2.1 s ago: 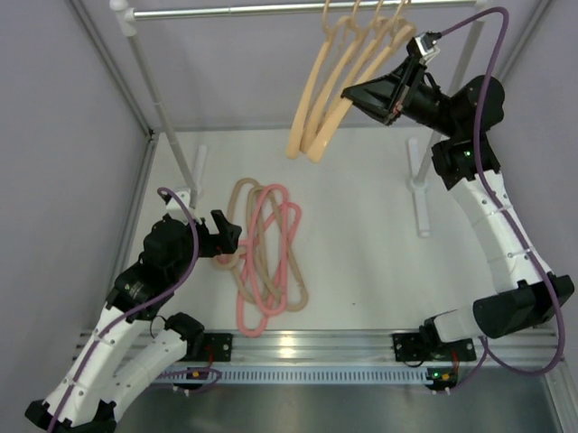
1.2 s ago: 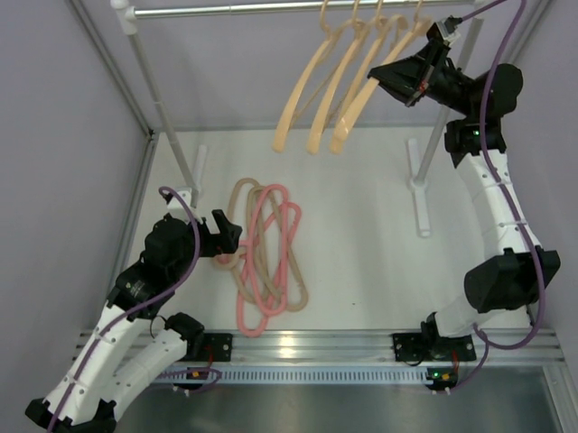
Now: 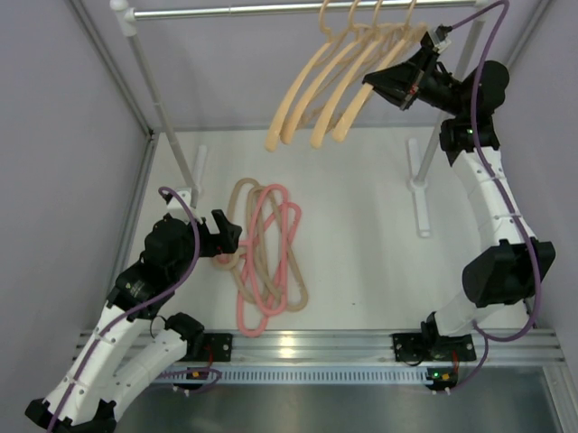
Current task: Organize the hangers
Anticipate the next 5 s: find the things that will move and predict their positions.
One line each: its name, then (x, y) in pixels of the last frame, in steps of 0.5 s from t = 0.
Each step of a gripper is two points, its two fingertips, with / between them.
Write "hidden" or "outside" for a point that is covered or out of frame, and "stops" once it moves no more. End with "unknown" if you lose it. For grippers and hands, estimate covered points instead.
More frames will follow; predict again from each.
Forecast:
wide peach hanger: (379, 68) (387, 74) (393, 75) (394, 75) (392, 74) (392, 73) (391, 74) (391, 73) (392, 75) (394, 76) (397, 77)
wide peach hanger: (358, 72) (356, 72) (356, 71) (363, 75) (363, 75) (366, 76) stops
wide peach hanger: (334, 70) (334, 71) (333, 71) (337, 73) (339, 75) (343, 76) (348, 78) (349, 78) stops
wide peach hanger: (312, 75) (310, 75) (309, 74) (307, 74) (309, 75) (313, 77) (320, 79) (323, 80) (328, 80) stops
pink plastic hanger: (263, 247) (263, 247) (263, 247) (263, 247) (263, 247) (263, 247) (263, 247) (265, 247) (273, 246) stops
robot's left gripper: (208, 229)/(239, 228) (208, 229)/(239, 228) (208, 229)/(239, 228) (209, 236)/(240, 230) (224, 276)/(246, 265) (241, 283)/(258, 275) (245, 284)/(259, 278) (251, 284)/(261, 279) (258, 277)/(261, 276) (255, 283)/(262, 279) (254, 283)/(261, 280)
robot's right gripper: (363, 79)/(363, 80) (367, 80)/(364, 90) (382, 114)/(387, 122) (360, 212)/(377, 213) (356, 231)/(374, 233) (352, 235)/(370, 236) (352, 237)/(370, 238) (353, 239)/(369, 240) (353, 240)/(369, 241) (338, 250)/(353, 249) (296, 271)/(309, 265)

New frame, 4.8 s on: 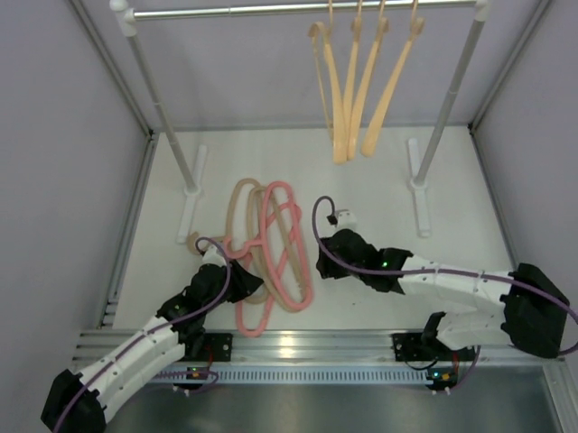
wide peach hanger: (396, 77) (399, 78) (400, 78) (400, 78) (402, 78) (404, 78) stops
wide peach hanger: (331, 81) (332, 81) (332, 81) (330, 81) (326, 81) (326, 81) (323, 80) (320, 80) stops
pink plastic hanger: (276, 246) (276, 246) (276, 246) (276, 246) (276, 246) (276, 245) (277, 244) (277, 244) (266, 234) (216, 195) (212, 137)
robot's left gripper: (254, 284)/(262, 280) (248, 274)/(257, 270) (221, 243)/(235, 236) (217, 248)/(232, 241) (217, 249)/(232, 242) (218, 252)/(233, 245) (219, 253)/(234, 246) (220, 255)/(235, 249) (219, 255)/(234, 248) (198, 239)/(213, 232) (174, 232)/(188, 226)
robot's right gripper: (317, 265)/(330, 262) (275, 272)/(285, 267) (267, 276)/(277, 270) (262, 274)/(272, 269) (266, 273)/(276, 268) (267, 269)/(277, 264) (269, 267)/(278, 263) (272, 267)/(277, 265) (267, 259)/(270, 258) (216, 225)/(220, 224) (199, 166)/(202, 166)

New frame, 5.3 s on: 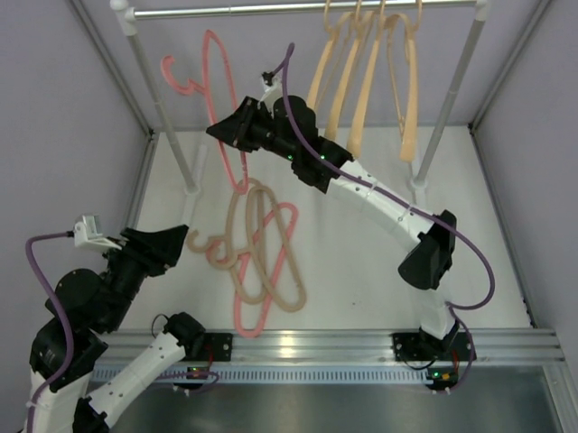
pink plastic hanger: (215, 106) (209, 82) (214, 72) (224, 67) (225, 66) (221, 76) (223, 75) (220, 77) (220, 79) (224, 79) (225, 80)
robot's left gripper: (170, 231)/(185, 225) (173, 232)/(188, 226) (174, 233)/(190, 227) (175, 236)/(190, 230) (176, 237)/(191, 231) (175, 238)/(190, 232) (175, 238)/(190, 232) (175, 238)/(191, 232) (194, 243)/(212, 233) (231, 262)/(248, 252) (246, 263)/(259, 255)
robot's right gripper: (208, 133)/(211, 133) (202, 108)/(204, 109) (204, 95)/(206, 97) (209, 85)/(211, 87) (208, 84)/(210, 86) (204, 93)/(206, 95) (205, 92)/(208, 95) (191, 119)/(207, 125) (213, 151)/(238, 154) (251, 202)/(277, 202) (294, 221)/(318, 221)

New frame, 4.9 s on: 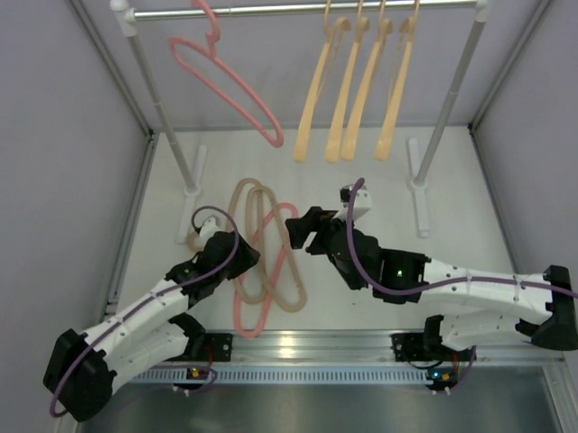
pink plastic hanger: (225, 79) (224, 80) (224, 80) (222, 80) (220, 79) (218, 80) (217, 80) stops
thin tan hanger: (265, 253) (265, 253) (265, 253) (265, 253) (267, 251) (264, 244) (261, 235) (273, 234) (285, 233) (271, 186) (256, 122)
robot's left gripper: (244, 262)/(258, 254) (249, 263)/(263, 255) (252, 265)/(262, 259) (256, 264)/(260, 261) (255, 259)/(258, 257) (253, 250)/(254, 249) (253, 239)/(254, 239) (265, 241)/(267, 241) (279, 236)/(280, 237) (264, 197)/(266, 198) (252, 135)/(254, 135)
robot's right gripper: (288, 220)/(312, 219) (299, 225)/(323, 226) (303, 226)/(327, 227) (304, 226)/(328, 227) (308, 227)/(331, 228) (309, 227)/(333, 229) (313, 227)/(336, 230) (332, 223)/(354, 227) (343, 224)/(365, 229) stops

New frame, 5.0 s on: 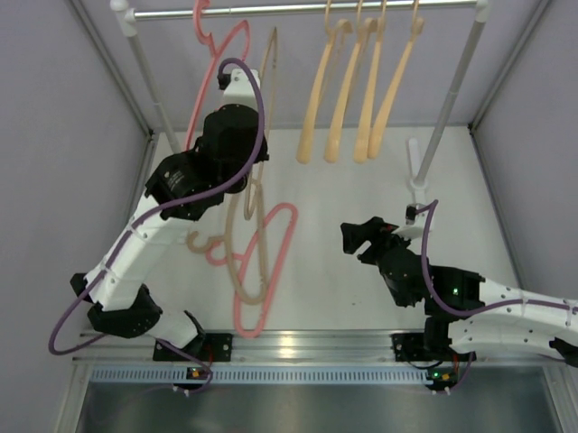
thin tan hanger: (256, 117) (248, 97) (244, 81) (244, 69) (245, 60) (237, 56) (239, 57) (239, 58) (234, 58) (239, 57) (237, 61)
robot's left gripper: (250, 130)/(253, 131) (232, 101)/(234, 101) (233, 92)/(234, 92) (236, 75)/(238, 76) (237, 65)/(239, 65) (229, 59)/(231, 59) (234, 59)/(236, 59) (229, 64)/(231, 64) (223, 60)/(225, 60) (233, 60)/(236, 60) (232, 63)/(242, 63)
robot's right gripper: (344, 223)/(367, 228) (345, 223)/(370, 227) (350, 220)/(376, 224) (351, 220)/(378, 223) (350, 219)/(378, 221) (346, 220)/(374, 222) stops

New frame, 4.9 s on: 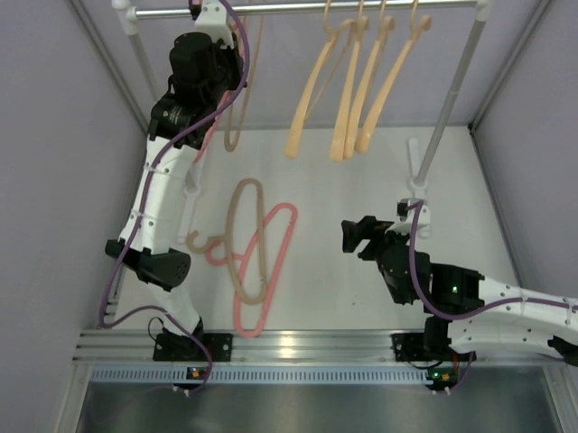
thin tan hanger: (238, 60) (230, 74) (225, 84) (227, 76) (225, 83) stops
thin tan hanger: (239, 242) (239, 242) (239, 242) (239, 242) (239, 242) (239, 242) (239, 242) (239, 242) (236, 242) (240, 240) (258, 236)
pink plastic hanger: (257, 266) (257, 266) (257, 266) (257, 266) (257, 266) (257, 266) (257, 266) (257, 266) (257, 266) (262, 267) (275, 270)
robot's left gripper: (233, 60)/(240, 60) (224, 65)/(240, 65) (178, 88)/(207, 84) (136, 157)/(162, 144) (134, 176)/(159, 163) (134, 179)/(159, 166) (133, 181)/(160, 169) (136, 183)/(163, 171) stops
robot's right gripper: (344, 220)/(372, 222) (344, 221)/(372, 222) (342, 222)/(369, 224) (299, 242)/(326, 237) (236, 262)/(256, 253) (223, 274)/(238, 265) (219, 275)/(233, 267) (221, 274)/(233, 268) (226, 269)/(230, 267) (239, 271)/(243, 269) (251, 257)/(255, 255)

